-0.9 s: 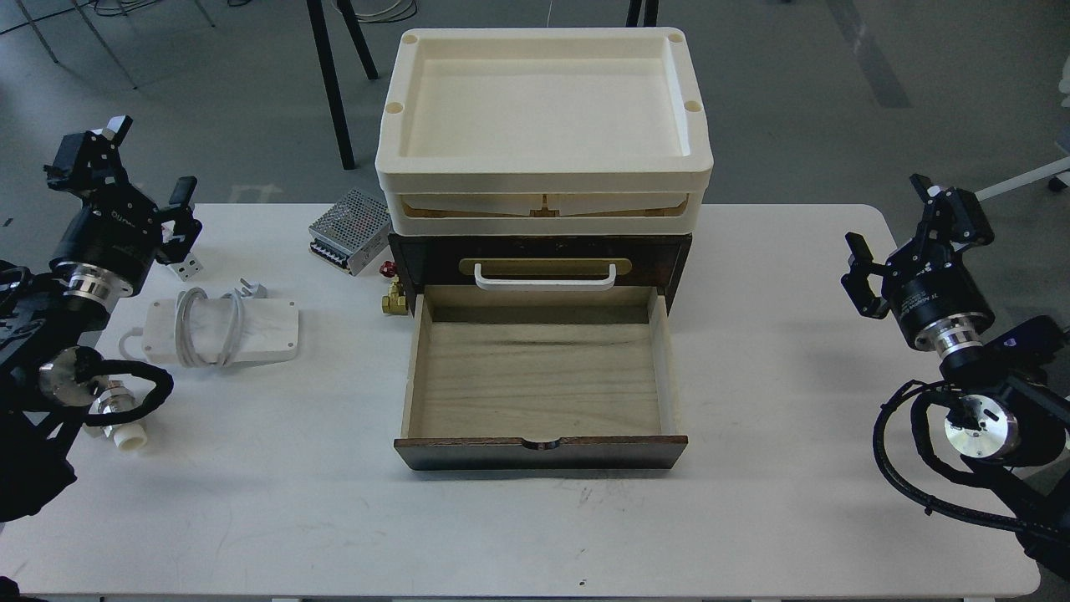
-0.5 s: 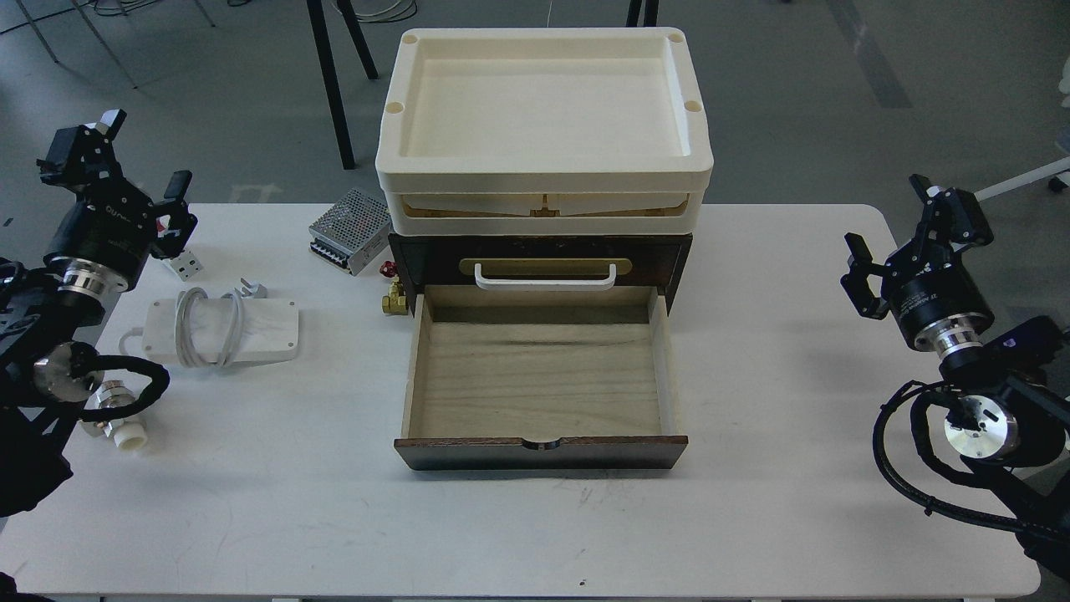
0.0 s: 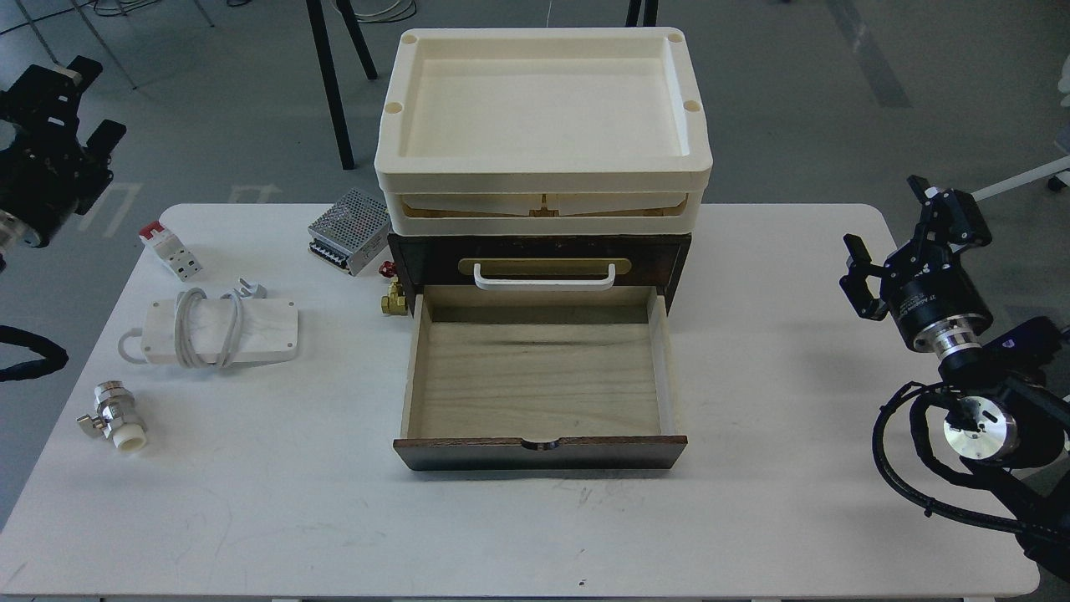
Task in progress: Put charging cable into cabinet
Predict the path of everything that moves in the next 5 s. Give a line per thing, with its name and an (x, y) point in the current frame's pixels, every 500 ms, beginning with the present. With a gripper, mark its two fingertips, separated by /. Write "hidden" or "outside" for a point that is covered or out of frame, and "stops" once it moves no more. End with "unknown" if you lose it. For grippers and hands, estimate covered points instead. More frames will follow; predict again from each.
white power strip with coiled cable: (219, 328) (219, 328) (219, 328) (219, 328) (219, 328) (217, 311) (104, 206) hidden hidden hidden (533, 307)
robot's left gripper: (95, 69)/(120, 127) (193, 202)/(149, 222) (202, 274)/(147, 277) (210, 306)/(152, 304) (198, 307)/(192, 307) (173, 284)/(171, 284) (42, 191)/(41, 192) outside outside (426, 63)/(425, 64) (499, 261)/(498, 261)

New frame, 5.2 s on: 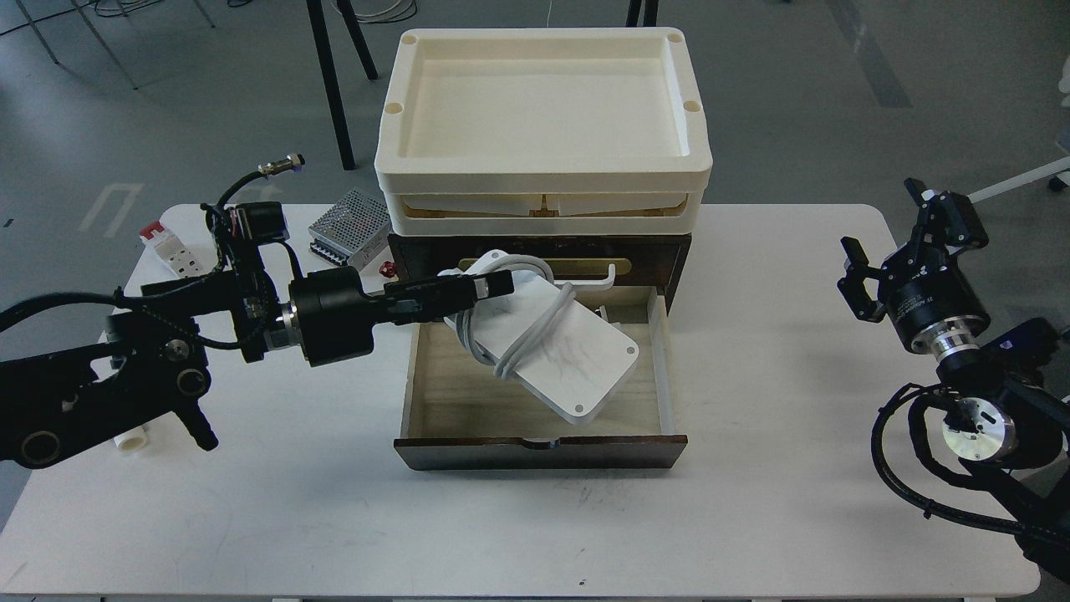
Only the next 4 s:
white power strip with coiled cable: (545, 338) (552, 353) (553, 366) (538, 369) stops
robot's left gripper: (505, 281)/(504, 281) (511, 310)/(509, 311) (520, 329)/(517, 329) (524, 331)/(506, 336) (514, 325)/(492, 329) (454, 309)/(430, 312) (242, 232)/(236, 270) (131, 179)/(163, 228) (184, 185)/(222, 234)

